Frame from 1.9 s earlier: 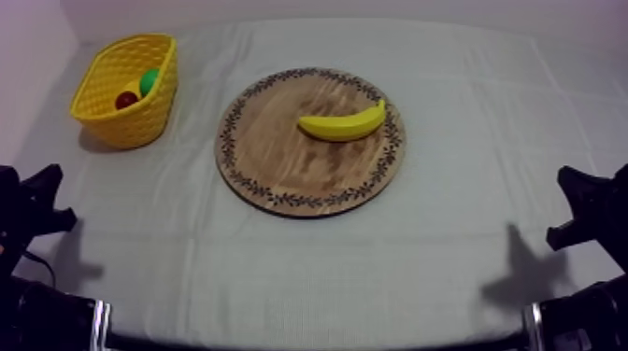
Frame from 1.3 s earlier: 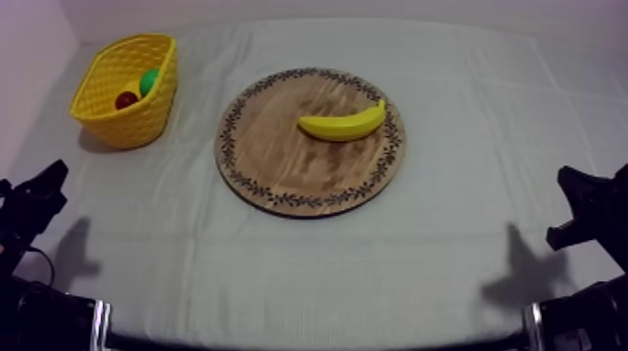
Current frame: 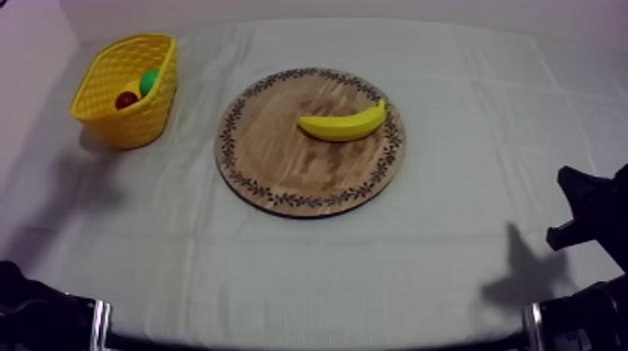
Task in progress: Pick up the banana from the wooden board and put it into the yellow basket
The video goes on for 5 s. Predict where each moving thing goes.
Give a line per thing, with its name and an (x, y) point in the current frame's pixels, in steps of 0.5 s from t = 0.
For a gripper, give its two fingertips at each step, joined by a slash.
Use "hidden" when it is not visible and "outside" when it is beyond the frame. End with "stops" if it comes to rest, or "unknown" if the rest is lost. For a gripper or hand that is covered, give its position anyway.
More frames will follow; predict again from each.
yellow banana: (343, 125) (343, 125) (343, 125) (343, 125) (343, 125) (343, 125) (343, 125) (341, 119) (338, 112) (335, 104) (260, 69)
robot's left gripper: outside outside outside (324, 40)/(324, 40) (293, 15)/(325, 53) (292, 41)/(318, 91) (305, 77)/(327, 122) (324, 92)/(344, 130) (335, 103)/(348, 127) (328, 94)/(338, 111) (252, 33)/(263, 50)

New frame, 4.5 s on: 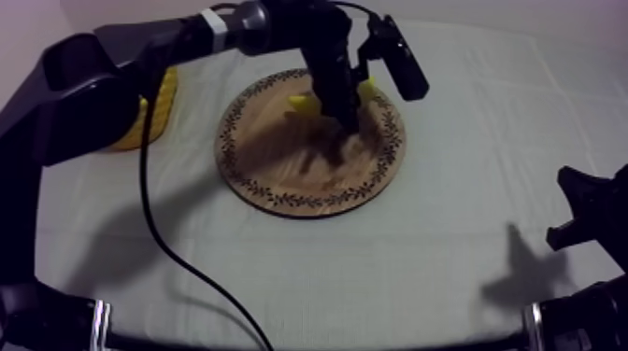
yellow banana: (335, 104) (260, 69) (185, 35) (111, 0) (112, 29) (113, 57) (116, 79) (121, 91) (125, 98) stops
robot's left gripper: (328, 94)/(338, 111) (252, 33)/(263, 50) outside outside (97, 30)/(115, 27) (106, 69)/(124, 67) (104, 74)/(135, 71) (98, 65)/(139, 61) (87, 19)/(91, 18) (53, 21)/(54, 21) (29, 90)/(30, 90)

